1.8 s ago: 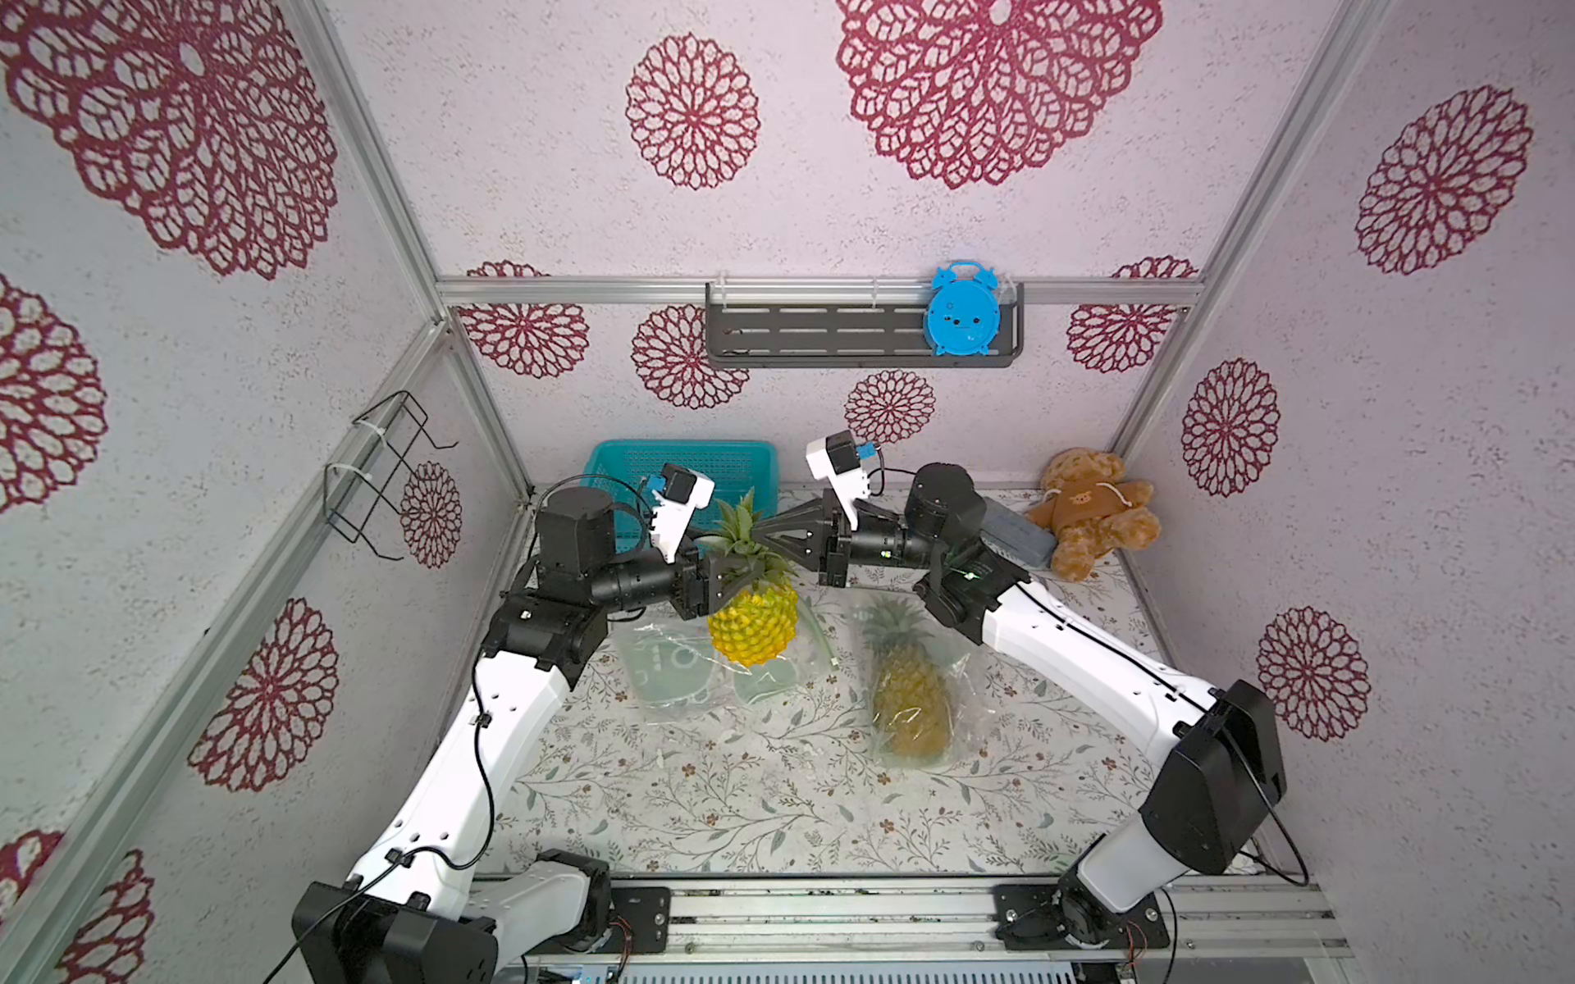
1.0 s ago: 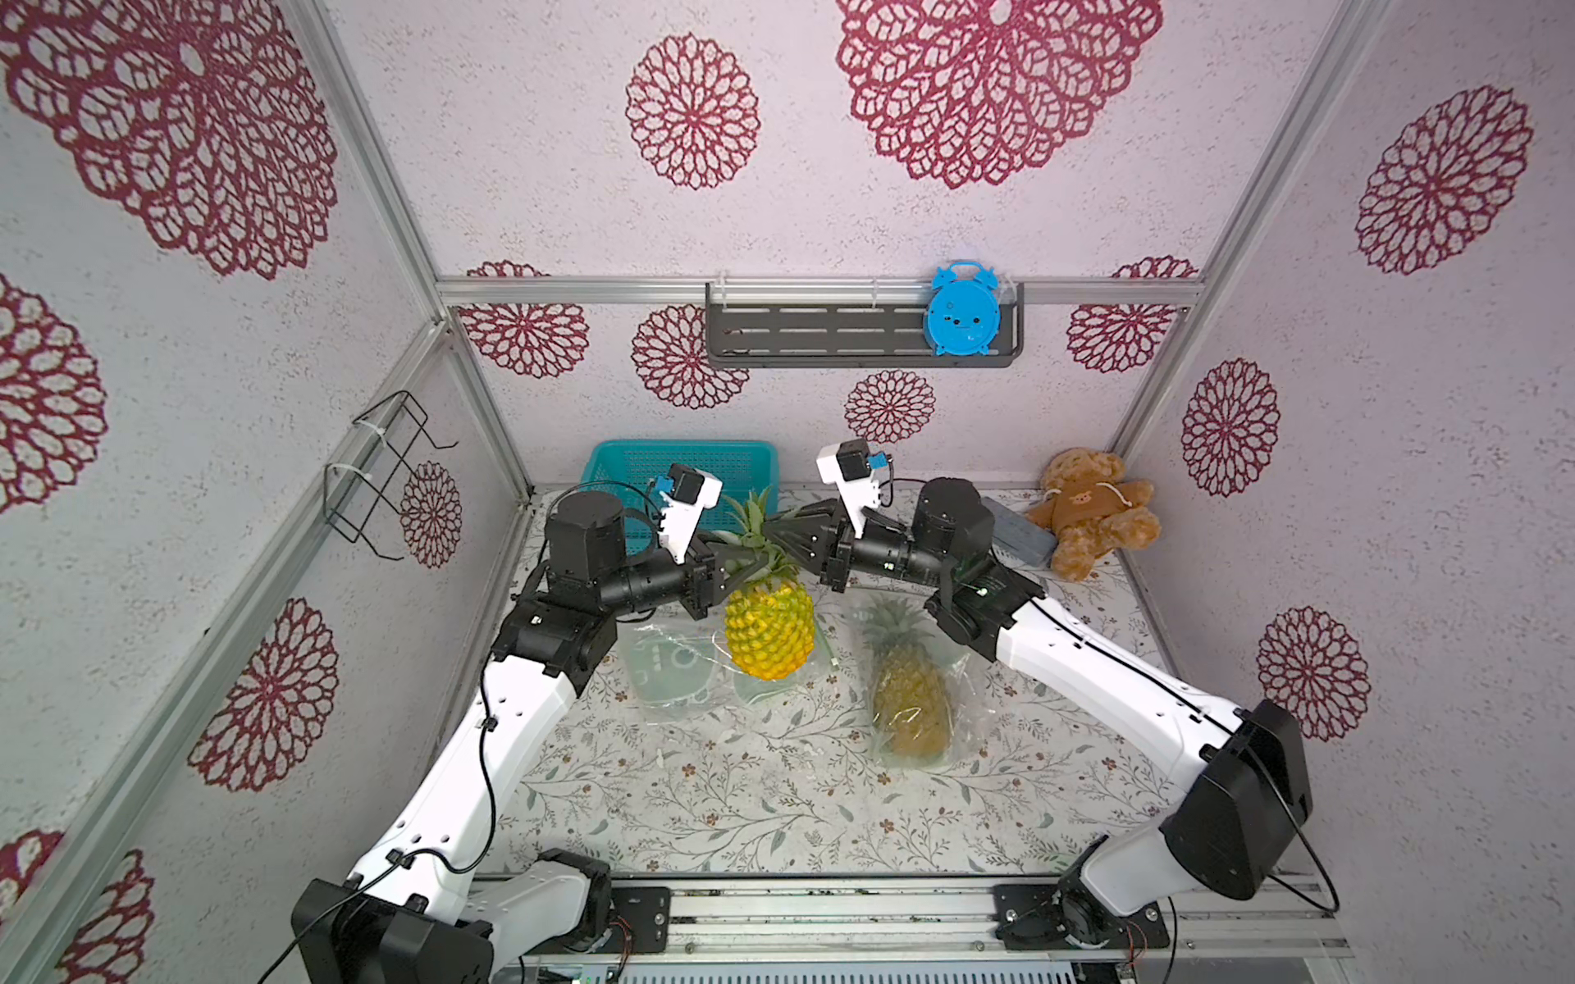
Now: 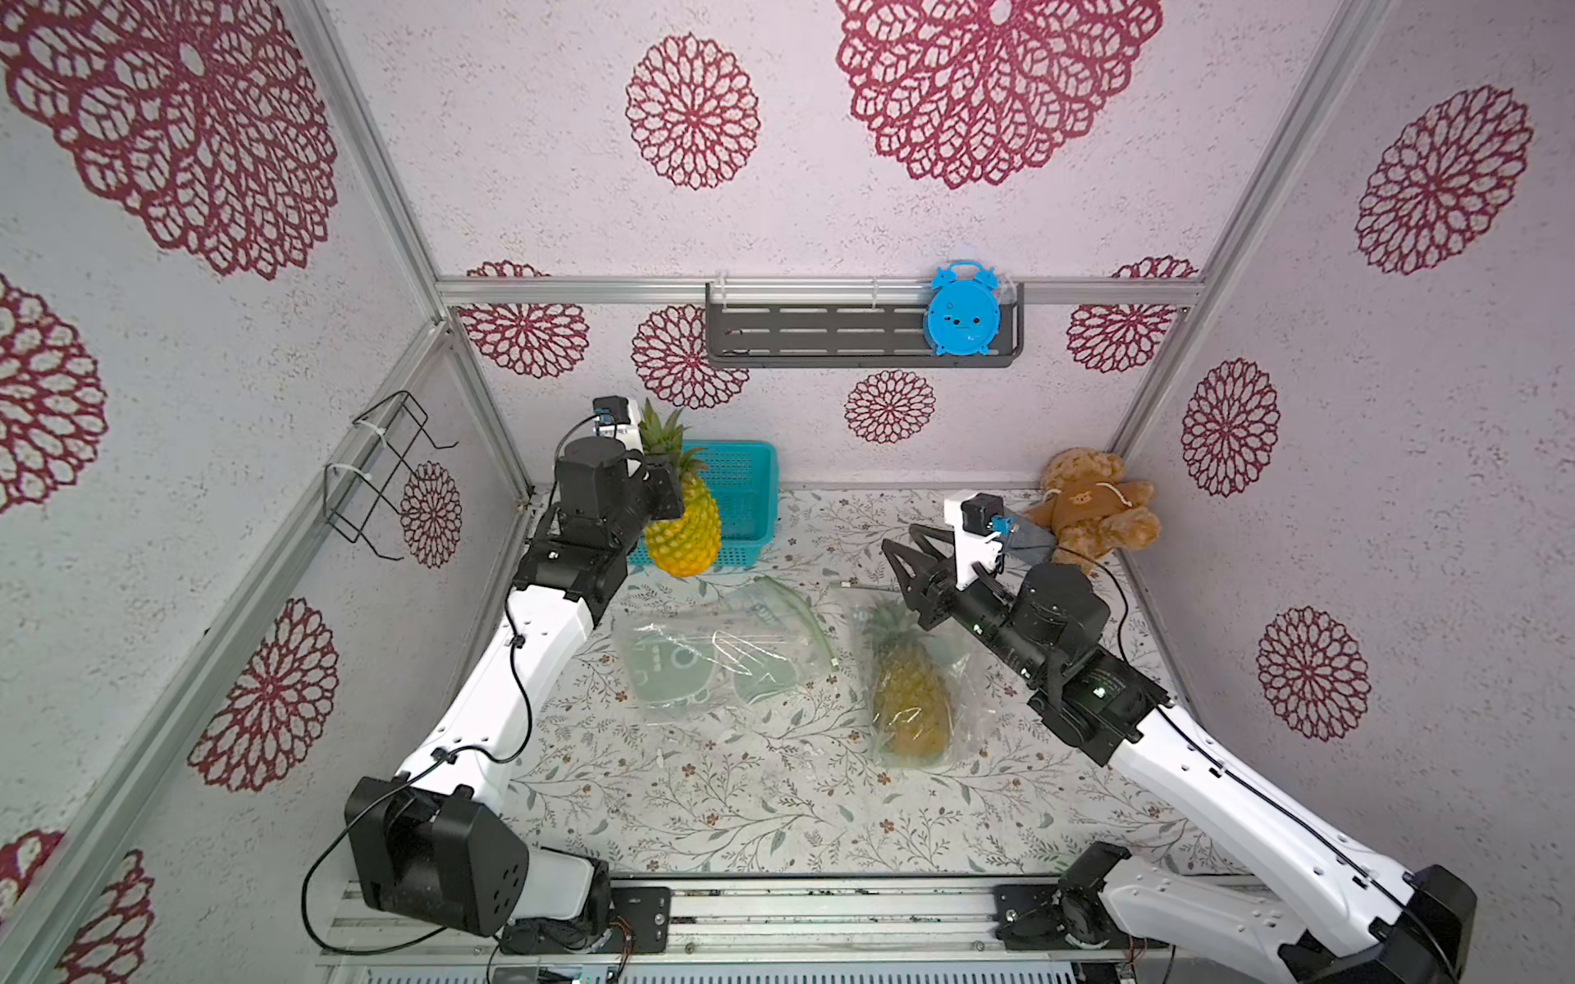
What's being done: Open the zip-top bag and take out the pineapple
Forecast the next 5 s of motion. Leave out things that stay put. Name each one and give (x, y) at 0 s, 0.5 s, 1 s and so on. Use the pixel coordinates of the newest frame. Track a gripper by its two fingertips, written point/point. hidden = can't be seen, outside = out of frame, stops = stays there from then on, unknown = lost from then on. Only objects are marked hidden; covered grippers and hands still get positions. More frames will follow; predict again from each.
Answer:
yellow pineapple: (679, 509) (635, 482) (625, 475) stops
robot's left gripper: (654, 460)/(669, 458) (613, 435)/(627, 433) (601, 430)/(613, 428) (602, 437)/(613, 435) (606, 444)/(617, 443) (604, 446)/(623, 444) (573, 440)/(627, 434) (548, 463)/(608, 448) (614, 572)/(666, 549) (684, 595)/(735, 576) (752, 590)/(802, 574)
robot's right gripper: (884, 543)/(910, 529) (884, 552)/(910, 538) (879, 561)/(904, 547) (865, 568)/(890, 554) (857, 562)/(881, 549) (854, 566)/(879, 553) (858, 571)/(885, 557) (895, 570)/(927, 561) (921, 583)/(955, 578) (894, 611)/(927, 607) (906, 644)/(939, 640)

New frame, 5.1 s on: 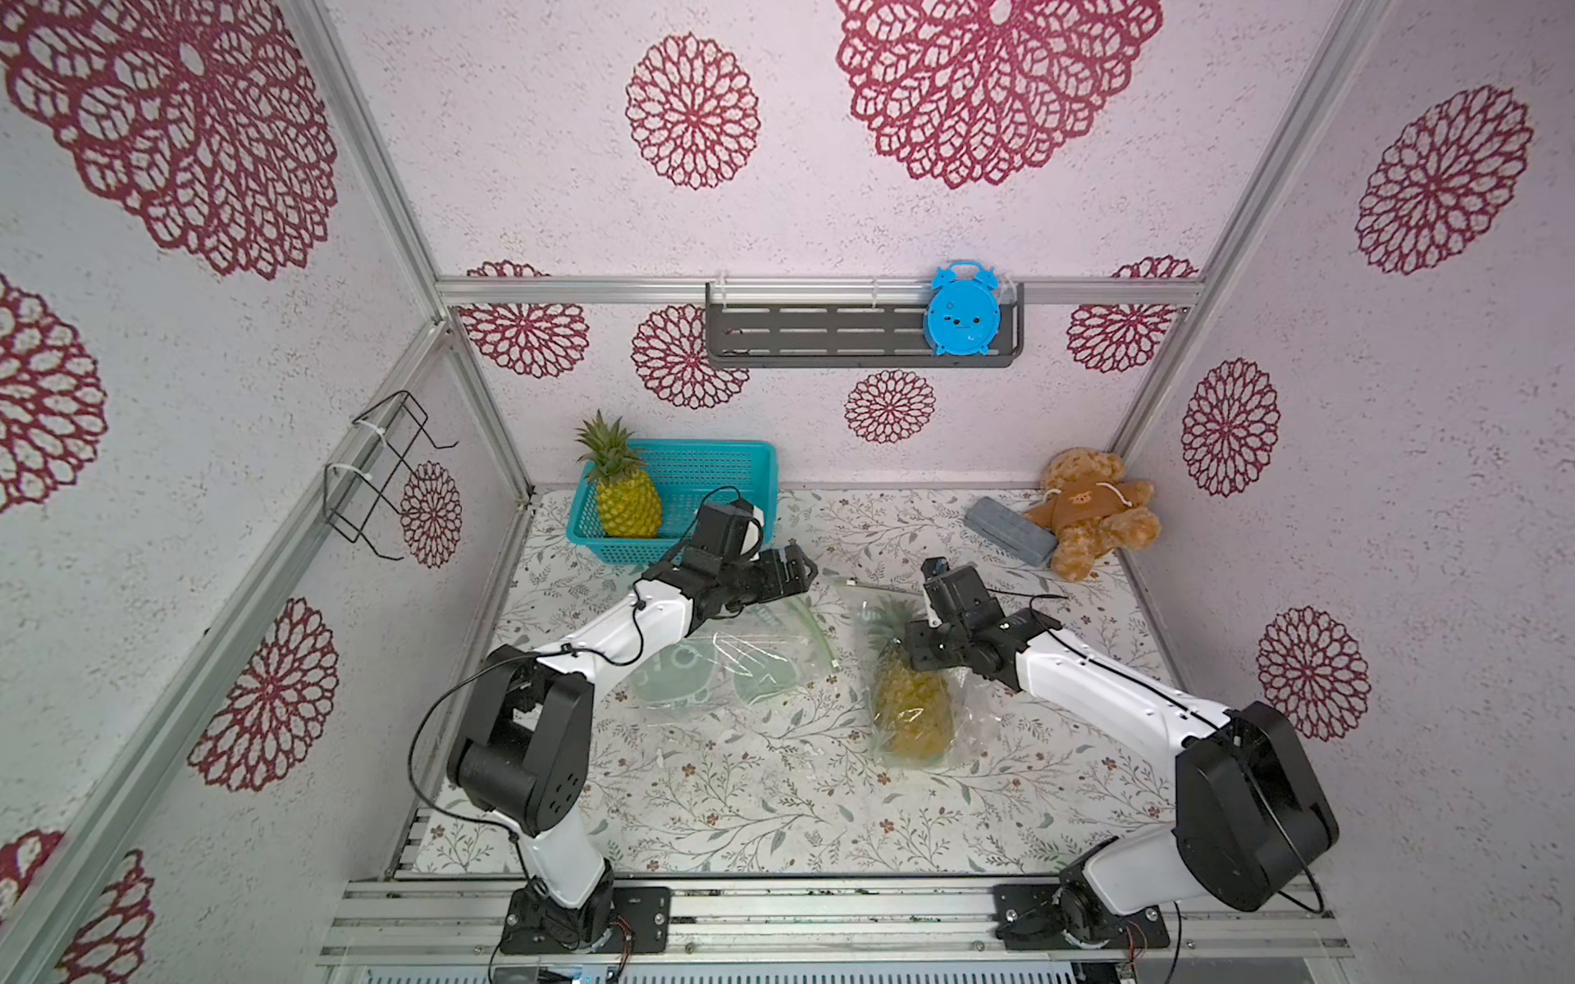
yellow-green pineapple: (908, 689) (908, 689) (908, 689) (917, 678) (919, 627) (905, 603) (896, 617) (879, 635) (861, 652) (868, 648) (891, 630)
clear zip-top bag: (916, 681) (916, 681) (916, 681) (921, 665) (915, 615) (902, 591) (894, 602) (876, 620) (858, 637) (864, 636) (886, 622)
robot's left gripper: (768, 586)/(817, 572) (812, 595)/(854, 580) (861, 596)/(868, 593) (873, 570)/(874, 570) (899, 503)/(900, 503) (931, 501)/(933, 501) (889, 544)/(891, 545) (886, 564)/(887, 565) (891, 561)/(892, 562) (896, 551)/(898, 552) (883, 564)/(885, 565)
robot's right gripper: (908, 645)/(940, 640) (908, 645)/(941, 641) (909, 645)/(941, 641) (934, 598)/(975, 597) (989, 576)/(1033, 578) (999, 563)/(1042, 562) (948, 576)/(978, 553) (912, 566)/(926, 537) (899, 568)/(905, 540) (917, 551)/(918, 549) (905, 568)/(906, 566)

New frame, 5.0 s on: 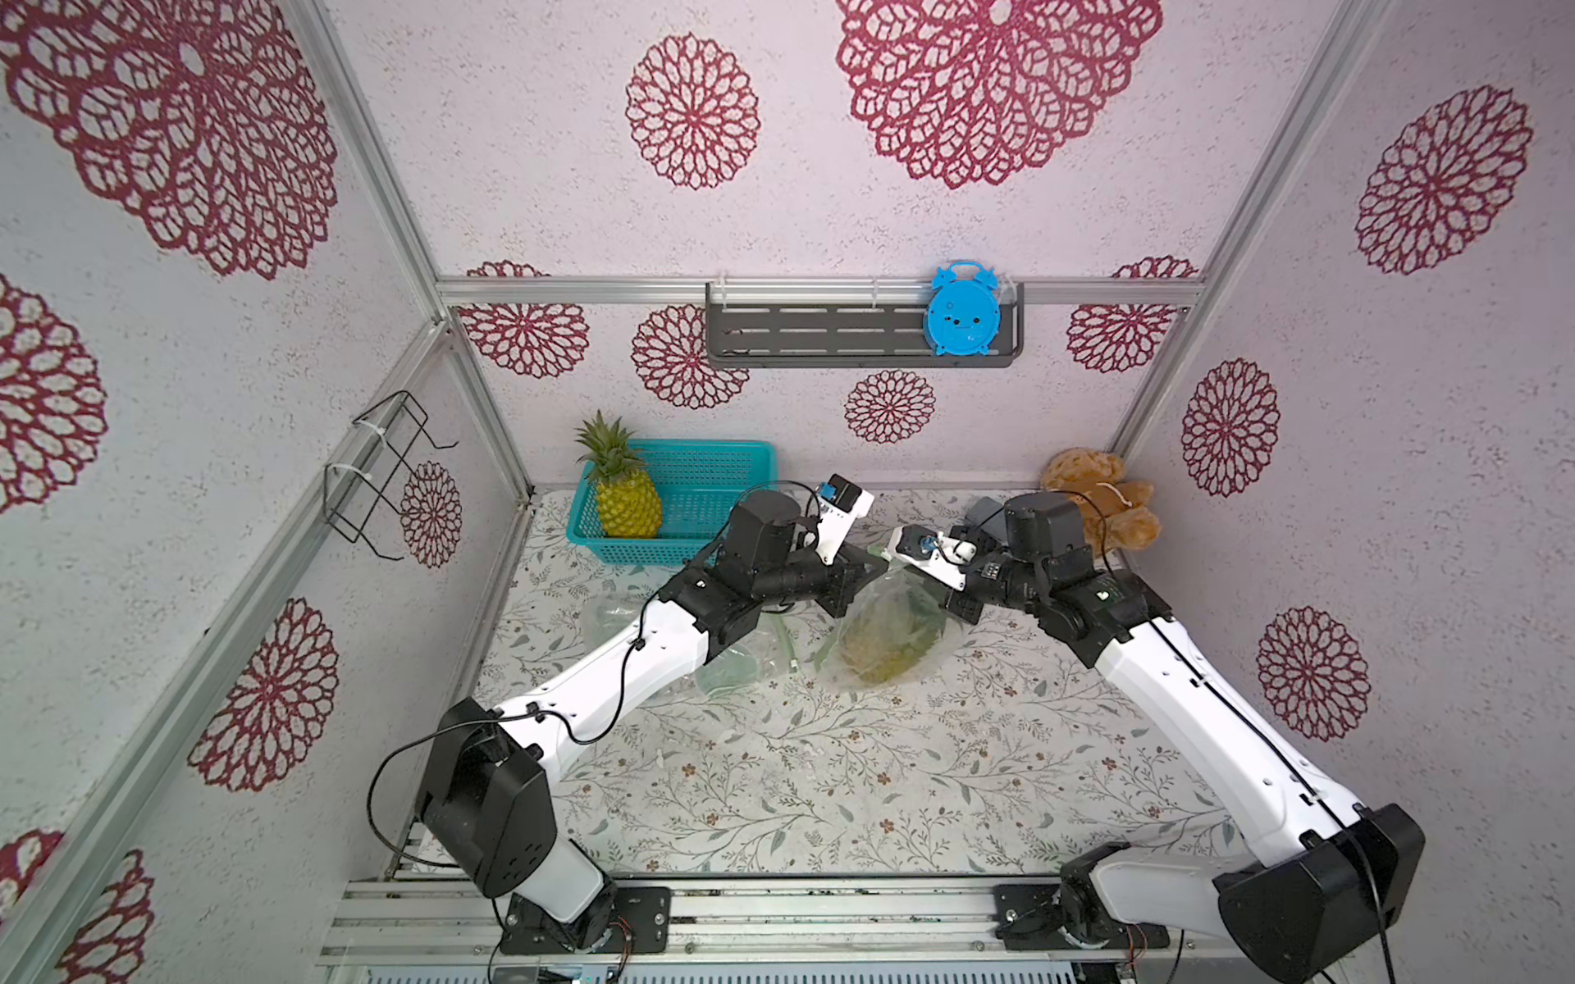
yellow-green pineapple: (891, 630) (880, 635) (868, 640) (864, 642) stops
clear zip-top bag: (886, 622) (877, 629) (867, 635) (865, 637) (866, 637) (866, 637) (866, 637) (862, 636) stops
robot's left gripper: (883, 564)/(885, 565) (844, 569)/(846, 570) (824, 573)/(828, 576) (822, 575)/(824, 575) (823, 576)/(824, 577) (823, 577)/(824, 578) (822, 577)/(823, 578) (813, 579)/(814, 580) (807, 581)/(809, 581) (799, 574)/(800, 574) (798, 572)/(799, 573)
robot's right gripper: (905, 568)/(906, 566) (865, 573)/(865, 571) (846, 576)/(847, 574) (843, 576)/(843, 574) (825, 566)/(832, 540) (820, 575)/(824, 559) (822, 571)/(823, 566) (823, 572)/(824, 567) (835, 574)/(836, 569) (859, 564)/(860, 559) (891, 558)/(892, 552)

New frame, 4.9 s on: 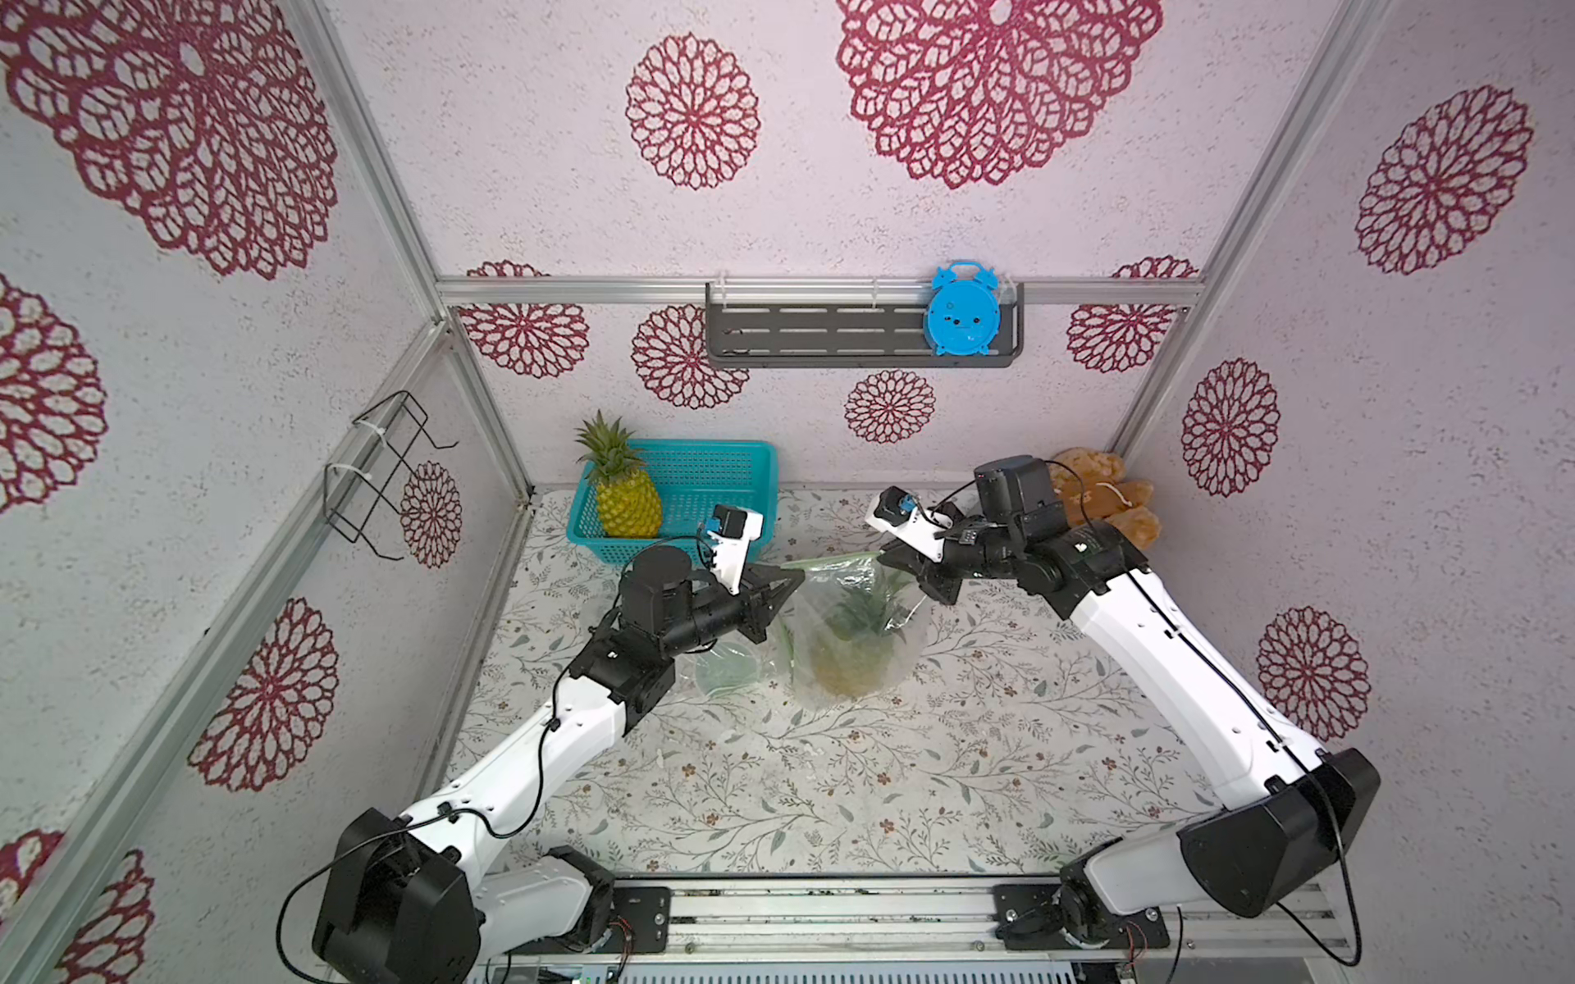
robot's right gripper: (884, 557)/(886, 552) (923, 558)/(925, 554) (954, 558)/(956, 553) (967, 558)/(970, 553) (958, 567)/(961, 563) (950, 576)/(952, 572) (952, 604)/(954, 599) (937, 574)/(956, 547) (864, 586)/(876, 560) (860, 609)/(875, 580) (847, 608)/(863, 577)

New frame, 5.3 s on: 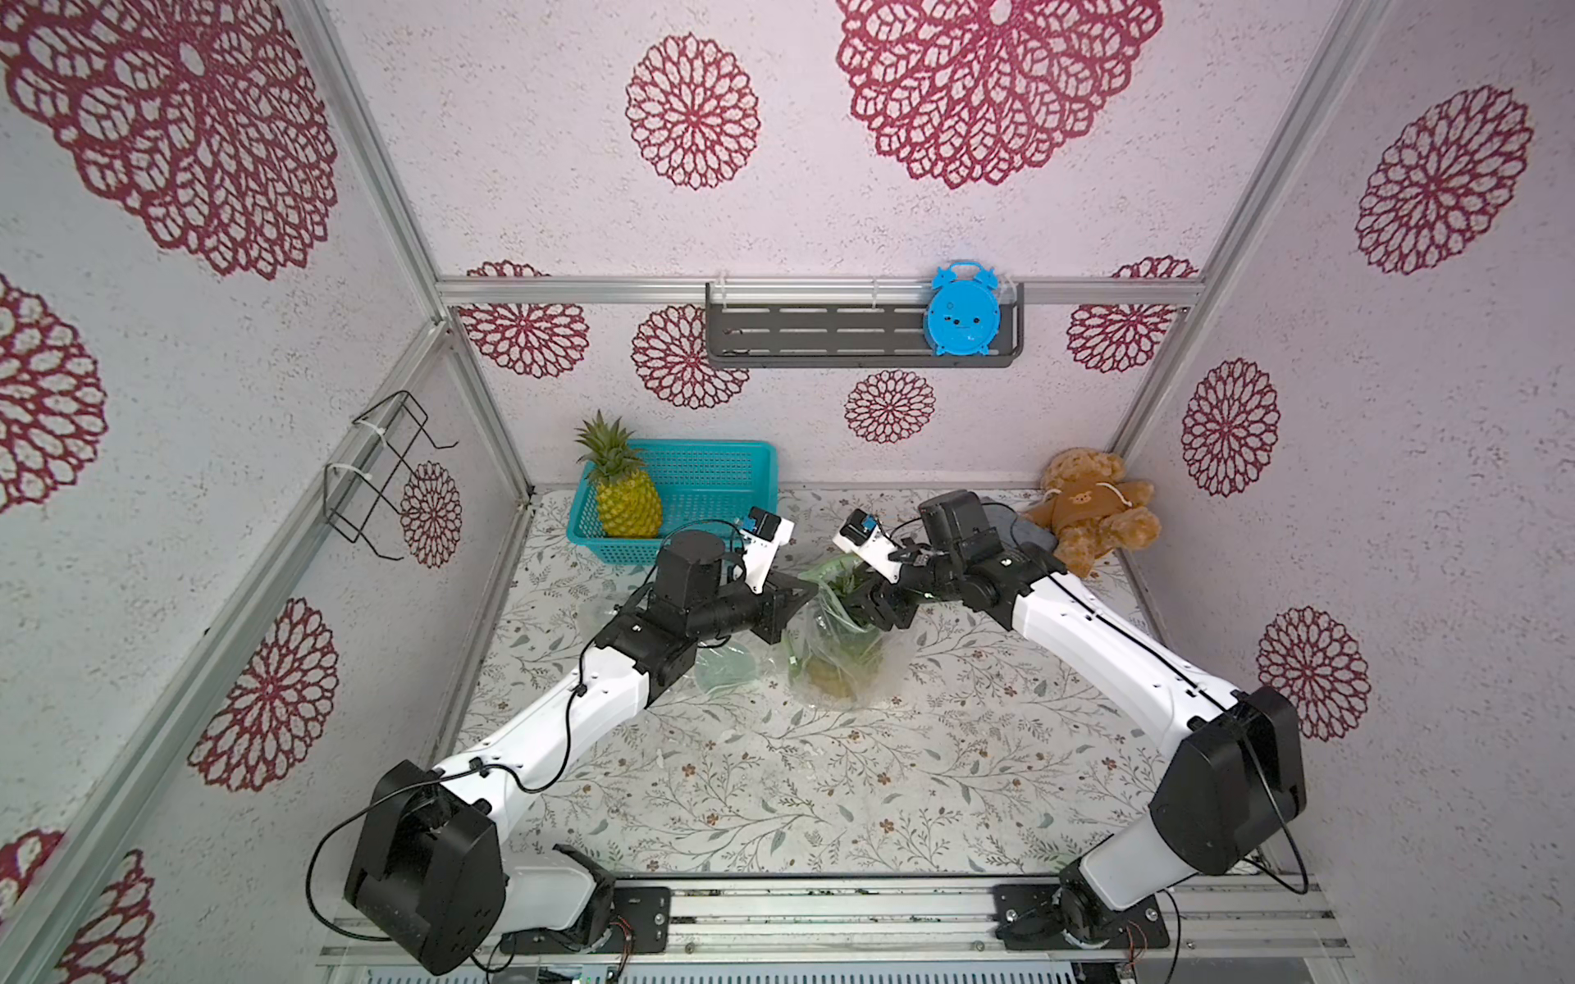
yellow-green pineapple: (842, 640) (846, 636) (850, 630) (848, 574) (829, 529) (817, 523) (815, 526) (817, 530) (827, 533) (837, 529) (841, 523)
clear zip-top bag: (844, 632) (844, 630) (846, 627) (846, 574) (826, 531) (814, 522) (814, 522) (813, 529) (805, 552) (792, 578) (795, 580)
robot's left gripper: (816, 590)/(817, 590) (815, 590)/(817, 591) (780, 567)/(796, 573) (701, 551)/(727, 545) (692, 569)/(725, 551) (704, 569)/(741, 546) (725, 557)/(754, 538) (743, 549)/(744, 548) (729, 578)/(730, 578) (717, 602)/(718, 601) (714, 613)/(716, 612)
robot's right gripper: (839, 608)/(855, 577) (844, 598)/(847, 591) (854, 594)/(858, 588) (866, 543)/(872, 538) (863, 486)/(869, 481) (849, 473)/(855, 468) (844, 475)/(850, 470) (844, 476)/(850, 471) (855, 489)/(861, 484) (876, 485)/(883, 481) (886, 479)/(892, 474)

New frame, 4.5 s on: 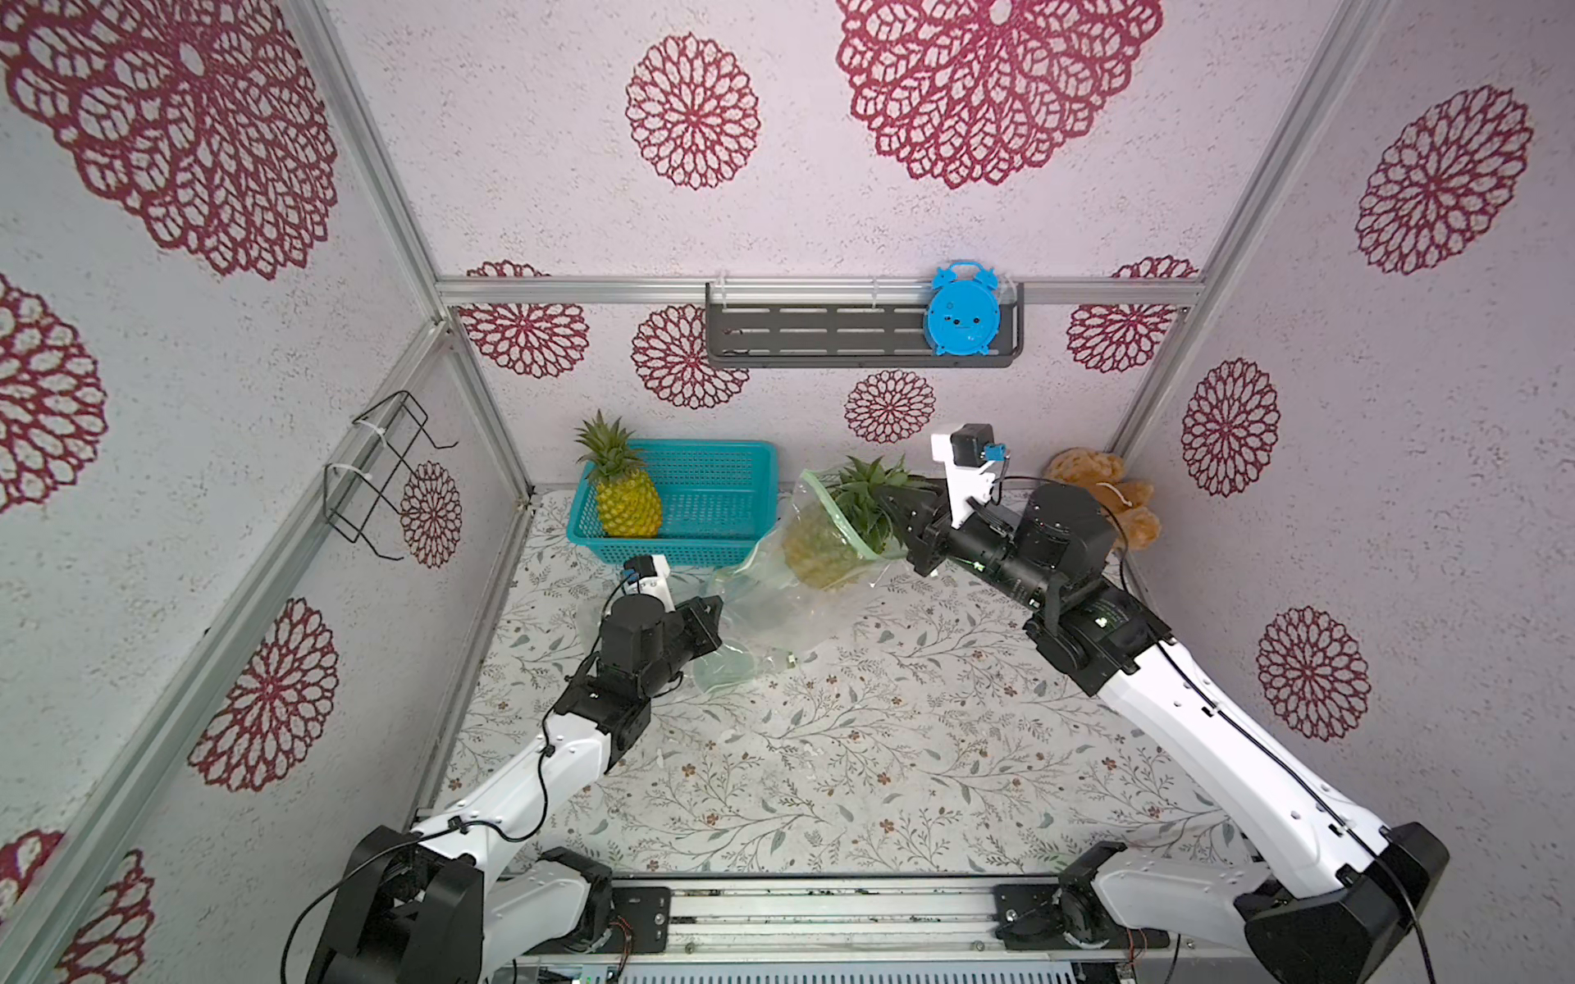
yellow-green pineapple: (837, 529) (841, 523) (840, 525) (829, 539) (847, 541) (886, 522) (864, 541) (864, 542) (878, 549) (860, 547) (838, 545)
robot's right gripper: (876, 485)/(883, 481) (886, 479)/(892, 474) (886, 482)/(892, 476) (871, 495)/(876, 489) (889, 500)/(895, 493) (927, 491)/(934, 485) (907, 513)/(913, 506) (917, 507)/(924, 501) (935, 514)/(942, 508) (907, 506)/(913, 499) (872, 504)/(877, 497)

